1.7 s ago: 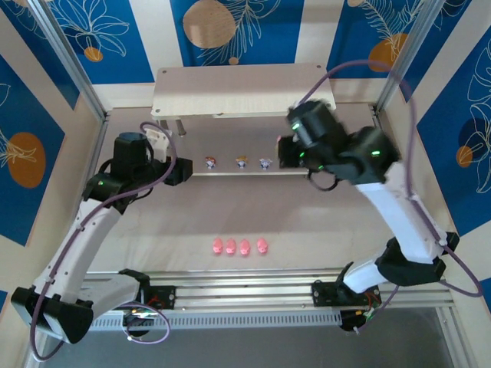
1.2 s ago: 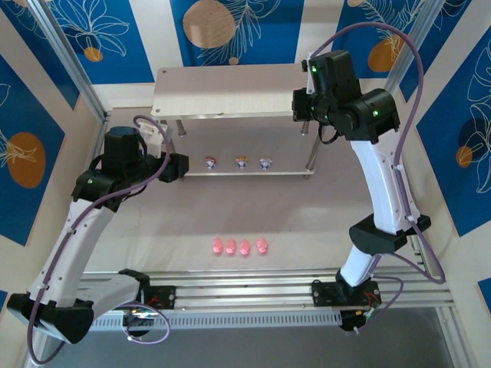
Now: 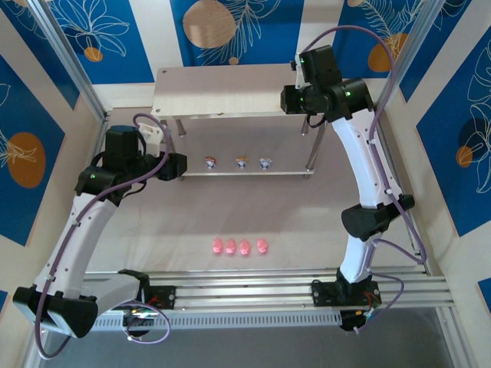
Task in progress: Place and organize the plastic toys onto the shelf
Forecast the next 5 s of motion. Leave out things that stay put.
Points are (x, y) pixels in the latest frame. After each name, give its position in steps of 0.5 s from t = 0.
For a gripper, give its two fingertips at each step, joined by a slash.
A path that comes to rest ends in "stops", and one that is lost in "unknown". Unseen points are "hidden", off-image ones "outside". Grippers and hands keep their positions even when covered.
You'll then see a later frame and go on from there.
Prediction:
pink toy pig: (218, 246) (218, 246) (218, 246) (218, 246) (218, 246) (218, 246) (218, 246) (220, 246) (216, 187) (196, 126) (184, 94)
robot's left gripper: (172, 157)/(186, 160) (171, 158)/(185, 161) (170, 158)/(184, 161) (191, 198)/(204, 202) (200, 241)/(213, 243) (207, 241)/(219, 242) (209, 244)/(219, 245) (219, 245)/(220, 245) (211, 173)/(212, 173) (189, 105)/(189, 105) (178, 94)/(178, 93)
robot's right gripper: (286, 101)/(293, 100) (280, 97)/(292, 96) (272, 96)/(293, 96) (298, 113)/(323, 110) (302, 154)/(326, 151) (299, 156)/(322, 153) (300, 154)/(323, 151) (302, 150)/(325, 148) (293, 149)/(315, 146) (286, 142)/(307, 139) (279, 139)/(300, 136)

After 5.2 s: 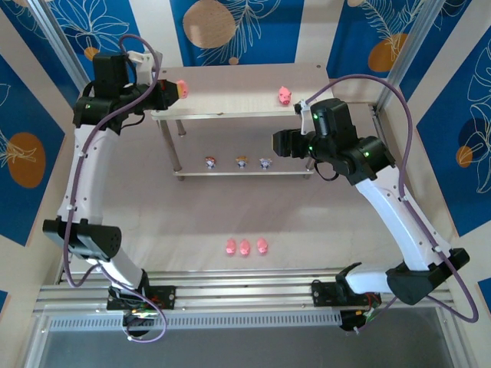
pink toy pig: (262, 246) (262, 246) (262, 246) (262, 246) (262, 246) (262, 246) (262, 246) (262, 246) (262, 246) (263, 244) (290, 184)
robot's left gripper: (178, 90)/(179, 90) (179, 96)/(180, 96) (178, 98)/(183, 98) (178, 95)/(184, 95) (172, 92)/(184, 93) (159, 86)/(172, 87) (192, 188)/(202, 193) (198, 215)/(208, 218) (199, 213)/(209, 217) (197, 213)/(207, 216) (199, 195)/(209, 198)
robot's right gripper: (277, 139)/(298, 136) (277, 138)/(298, 135) (277, 137)/(297, 134) (277, 136)/(298, 133) (276, 136)/(297, 133) (279, 141)/(300, 138) (269, 234)/(287, 231) (259, 247)/(275, 245) (257, 247)/(271, 245) (263, 246)/(264, 246) (275, 195)/(277, 195)

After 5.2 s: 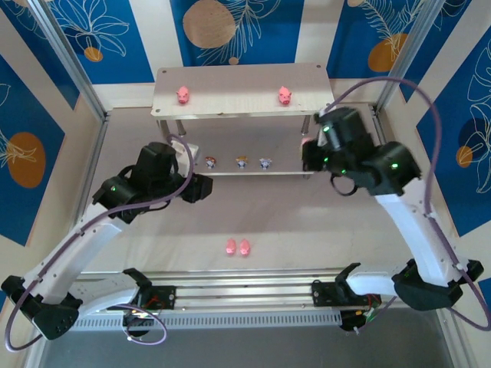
pink toy pig: (308, 146) (322, 98) hidden hidden hidden hidden (311, 94) stops
pink toy pig: (231, 247) (231, 247) (231, 247) (231, 247) (231, 247) (231, 247) (231, 247) (231, 247) (231, 247) (233, 246) (236, 235)
robot's left gripper: (200, 179)/(211, 183) (197, 170)/(208, 173) (195, 170)/(205, 172) (194, 169)/(204, 171) (193, 168)/(203, 170) (191, 168)/(202, 170) (191, 187)/(202, 189) (210, 239)/(221, 242) (221, 244)/(231, 246) (224, 248)/(232, 250) (231, 246)/(231, 246)
robot's right gripper: (305, 152)/(308, 151) (321, 102)/(324, 102) (315, 95)/(318, 95) (313, 99)/(318, 99) (307, 96)/(318, 96) (302, 96)/(321, 97) (312, 92)/(335, 93) (308, 117)/(331, 115) (304, 117)/(327, 115) (309, 116)/(332, 114) (310, 117)/(333, 115)

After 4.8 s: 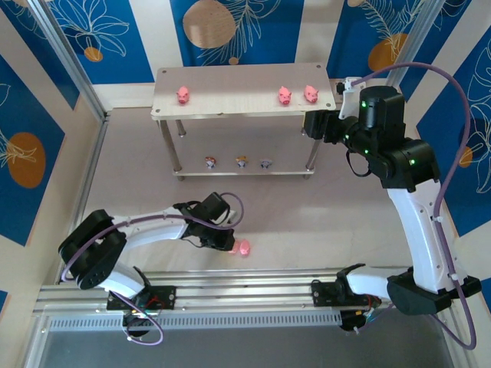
pink toy pig: (234, 246) (234, 204) (217, 106) (212, 97) (210, 94) (212, 95) stops
robot's left gripper: (231, 247)/(232, 248) (234, 204)/(234, 204) (213, 110)/(214, 111) (208, 102)/(209, 102) (206, 98)/(208, 99) (204, 98)/(210, 99) (204, 98)/(211, 98) (202, 97)/(211, 97) (203, 94)/(211, 95) (195, 79)/(203, 79) (174, 120)/(181, 121)
robot's right gripper: (310, 115)/(333, 114) (309, 118)/(331, 117) (292, 119)/(314, 117) (284, 118)/(305, 115) (277, 118)/(298, 114) (277, 118)/(298, 114) (277, 118)/(298, 114) (274, 118)/(295, 113) (273, 117)/(294, 113) (270, 119)/(290, 115) (250, 163)/(267, 157)

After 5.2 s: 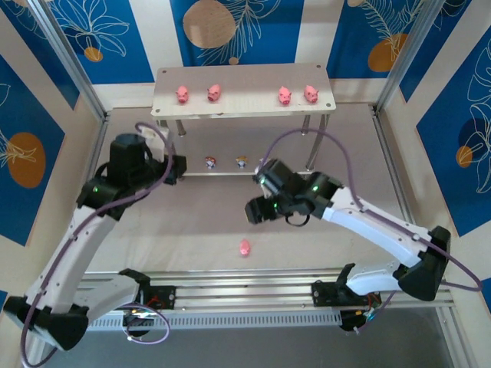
pink toy pig: (245, 248) (245, 248) (245, 248) (243, 238) (245, 164) hidden hidden hidden hidden hidden (250, 93)
robot's left gripper: (178, 157)/(185, 158) (177, 183)/(184, 184) (176, 185)/(184, 186) (175, 184)/(183, 186) (181, 162)/(190, 164) (178, 151)/(188, 153) (178, 150)/(188, 152) (177, 149)/(187, 151) (175, 149)/(185, 150) stops
robot's right gripper: (251, 212)/(268, 207) (240, 254)/(257, 248) (237, 249)/(252, 245) (246, 245)/(247, 245) (242, 162)/(243, 161) (255, 102)/(256, 102) (256, 95)/(256, 95) (251, 96)/(254, 94) (245, 94)/(255, 90) (242, 93)/(259, 87) (235, 80)/(254, 73)

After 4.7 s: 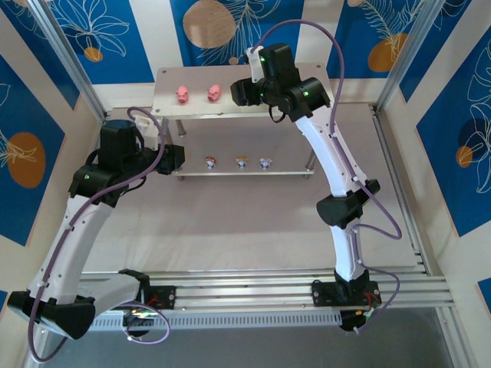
robot's left gripper: (173, 148)/(184, 150) (170, 144)/(181, 145) (160, 114)/(171, 115) (179, 79)/(184, 80) (197, 67)/(202, 67) (208, 82)/(212, 82) (209, 88)/(214, 89) (212, 82)/(218, 83) (208, 79)/(216, 80) (207, 81)/(215, 82) (209, 86)/(217, 87)
robot's right gripper: (236, 90)/(254, 85) (240, 78)/(261, 71) (281, 85)/(302, 81) (282, 90)/(298, 87) (280, 92)/(296, 89) (280, 93)/(295, 90) (281, 96)/(297, 93) (281, 96)/(297, 93) (281, 97)/(296, 95) (282, 97)/(298, 95) (285, 98)/(301, 95)

